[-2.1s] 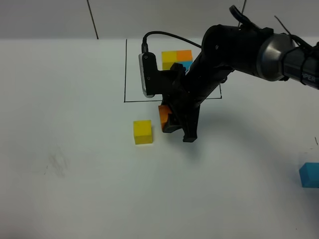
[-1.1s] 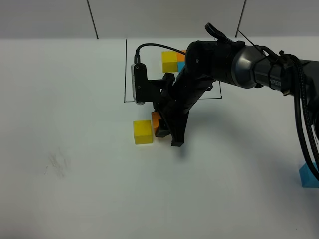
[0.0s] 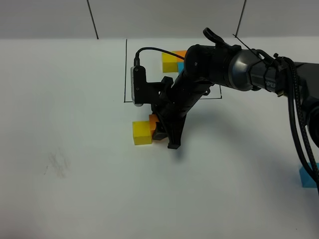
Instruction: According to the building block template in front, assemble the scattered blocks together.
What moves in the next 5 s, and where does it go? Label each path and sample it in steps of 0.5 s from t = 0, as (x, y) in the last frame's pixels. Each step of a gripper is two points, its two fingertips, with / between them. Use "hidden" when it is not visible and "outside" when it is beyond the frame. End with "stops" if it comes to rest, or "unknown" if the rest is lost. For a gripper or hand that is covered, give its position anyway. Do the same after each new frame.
black robot gripper: (158, 137)/(158, 120) (158, 143)/(158, 126) (157, 144)/(158, 126) (158, 143)/(159, 124) (170, 136)/(171, 116) (182, 129)/(182, 108) (205, 121)/(203, 101) (260, 129)/(259, 109) (311, 136)/(312, 117) outside (312, 163)/(318, 160)

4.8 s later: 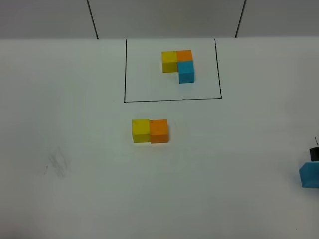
blue cube: (311, 175) (311, 175) (311, 175) (310, 175) (310, 175) (310, 161) (310, 138) (287, 143) (249, 146) hidden hidden
black robot gripper: (314, 158)/(318, 155) (309, 170)/(318, 167) (303, 178)/(318, 174) (302, 183)/(318, 176) (303, 184)/(318, 174) (305, 170)/(318, 160) (308, 148)/(318, 137) (284, 153)/(297, 140) (246, 156)/(260, 143) (203, 155)/(219, 145) (177, 157)/(194, 148)

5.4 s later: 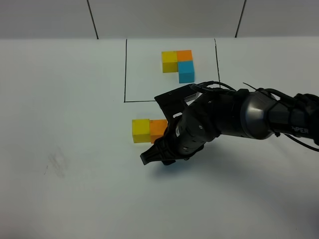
black robot gripper: (163, 158)/(181, 150) (160, 157)/(179, 150) (157, 155)/(177, 149) (153, 154)/(174, 149) (155, 153)/(175, 148) (156, 152)/(176, 147) (155, 151)/(175, 146) stops

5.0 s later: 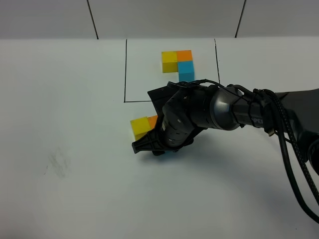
orange cube: (158, 127) (158, 127) (158, 127) (158, 127) hidden hidden hidden hidden (152, 123) stops
blue cube: (165, 142) (165, 142) (164, 142) (164, 142) (163, 142) (163, 142) (163, 142) (162, 141) (158, 137) stops
black robot gripper: (157, 151)/(176, 144) (156, 151)/(176, 145) (155, 151)/(175, 145) (154, 151)/(175, 144) (153, 150)/(174, 144) (153, 150)/(174, 144) (153, 150)/(174, 144) (152, 150)/(173, 143) (148, 147)/(169, 139) (148, 148)/(169, 139) (143, 149)/(173, 138)

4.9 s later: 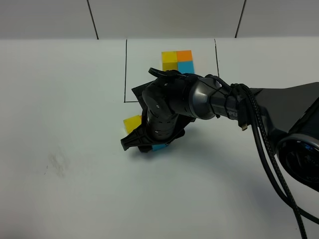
black robot gripper: (145, 149)/(171, 138) (138, 152)/(179, 135) (150, 151)/(190, 133) (167, 139)/(204, 122) (192, 138)/(225, 126) (253, 149)/(280, 140) (309, 201)/(318, 194) (314, 218)/(318, 212) outside outside outside

